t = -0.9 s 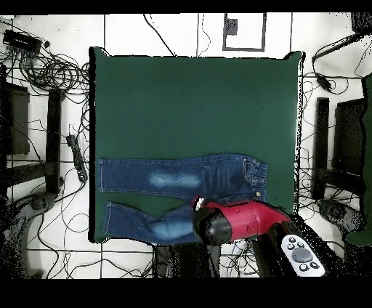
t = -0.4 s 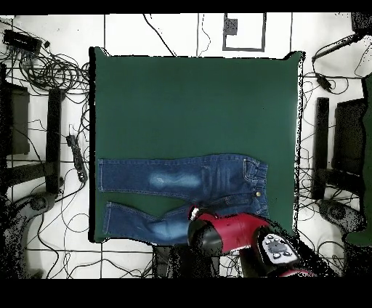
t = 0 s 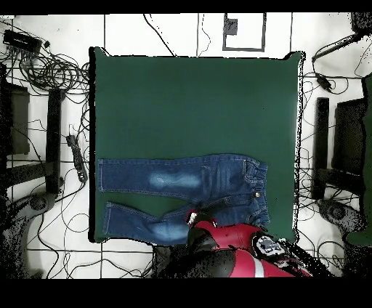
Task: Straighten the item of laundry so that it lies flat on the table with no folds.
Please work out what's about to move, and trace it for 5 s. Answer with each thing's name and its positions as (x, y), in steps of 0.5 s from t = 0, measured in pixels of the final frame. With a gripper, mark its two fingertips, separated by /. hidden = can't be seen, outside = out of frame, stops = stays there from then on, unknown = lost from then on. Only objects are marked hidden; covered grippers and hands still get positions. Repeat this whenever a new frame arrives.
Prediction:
gripper: (201, 212)/(201, 212) (201, 212)/(201, 212) (203, 212)/(203, 212) (206, 213)/(206, 213) (213, 212)/(213, 212) (221, 215)/(221, 215) (220, 215)/(220, 215) (212, 213)/(212, 213) (210, 205)/(210, 205) (217, 200)/(217, 200) (216, 199)/(216, 199)

